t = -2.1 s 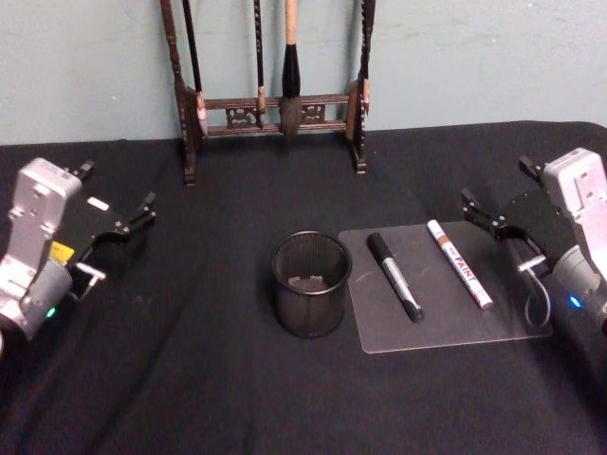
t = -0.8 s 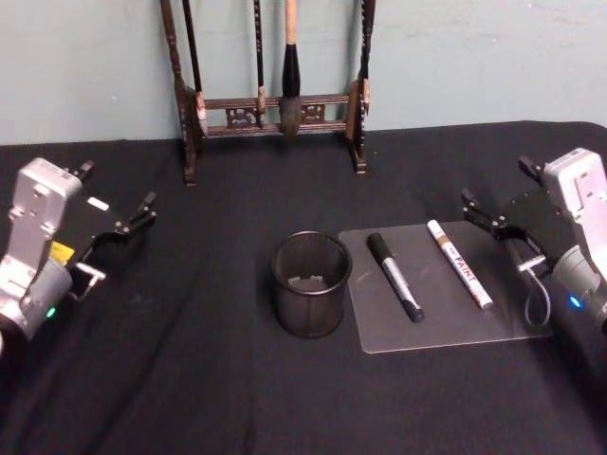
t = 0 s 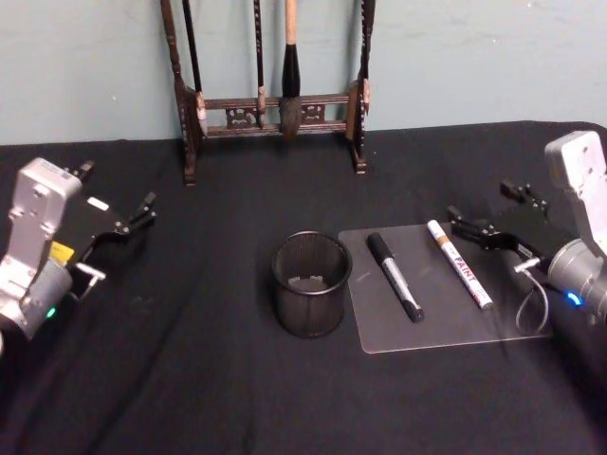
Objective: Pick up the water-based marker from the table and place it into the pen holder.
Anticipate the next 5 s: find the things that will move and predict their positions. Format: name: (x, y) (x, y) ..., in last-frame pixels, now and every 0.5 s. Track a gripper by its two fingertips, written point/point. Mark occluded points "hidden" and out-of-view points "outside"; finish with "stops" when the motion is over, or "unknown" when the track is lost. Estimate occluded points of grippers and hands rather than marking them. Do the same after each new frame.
white paint marker: (460, 264) (460, 264) (460, 264) (460, 264) (460, 264) (460, 264) (457, 252) (452, 232) (447, 212) (413, 161) (345, 181)
robot's right gripper: (454, 217)/(505, 192) (439, 235)/(486, 213) (429, 254)/(474, 231) (428, 263)/(472, 240) (428, 265)/(472, 242) (428, 264)/(472, 241) (436, 259)/(463, 245) (447, 254)/(455, 250) (443, 232)/(451, 228) (405, 151)/(414, 145) (317, 165)/(325, 158)

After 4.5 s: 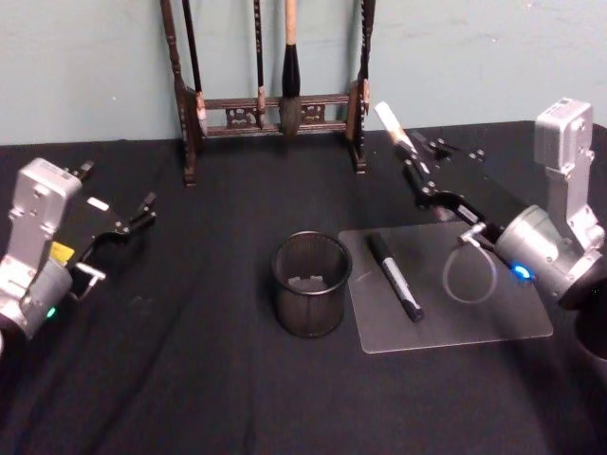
white paint marker: (413, 161) (345, 181) (301, 200) (292, 216) (299, 268) stops
robot's right gripper: (405, 151)/(414, 145) (317, 165)/(325, 158) (286, 195)/(293, 188) (281, 207)/(288, 200) (276, 209)/(290, 196) (265, 217)/(299, 186) (325, 145)/(375, 114) (397, 187)/(448, 162) (382, 240)/(428, 214) (367, 259)/(411, 232) (362, 265)/(405, 238)

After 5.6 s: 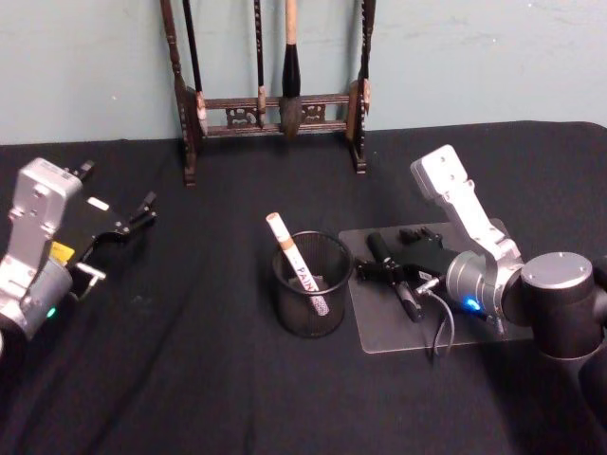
white paint marker: (298, 264) (298, 264) (298, 264) (298, 264) (298, 264) (298, 264) (298, 264) (298, 264) (297, 269) (296, 277) (294, 282)
black marker: (396, 277) (396, 275) (398, 267) (393, 244) (370, 179) (327, 173) (299, 194) (295, 205) (296, 225) (300, 252) (304, 273)
robot's right gripper: (362, 266)/(405, 239) (368, 262)/(398, 243) (379, 256)/(390, 249) (379, 230)/(390, 224) (360, 140)/(373, 132) (299, 140)/(311, 133) (274, 169)/(286, 162) (271, 177)/(283, 170) (271, 183)/(283, 176) (271, 185)/(283, 177) (259, 190)/(291, 169)

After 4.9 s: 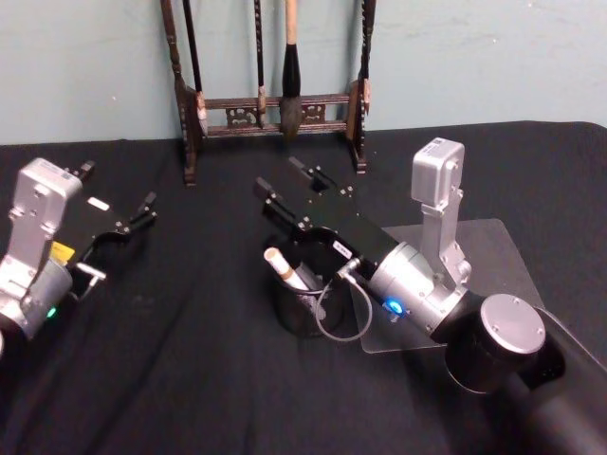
robot's right gripper: (261, 188)/(289, 171) (254, 194)/(301, 163) (339, 120)/(394, 94) (422, 153)/(479, 135) (413, 209)/(466, 189) stops

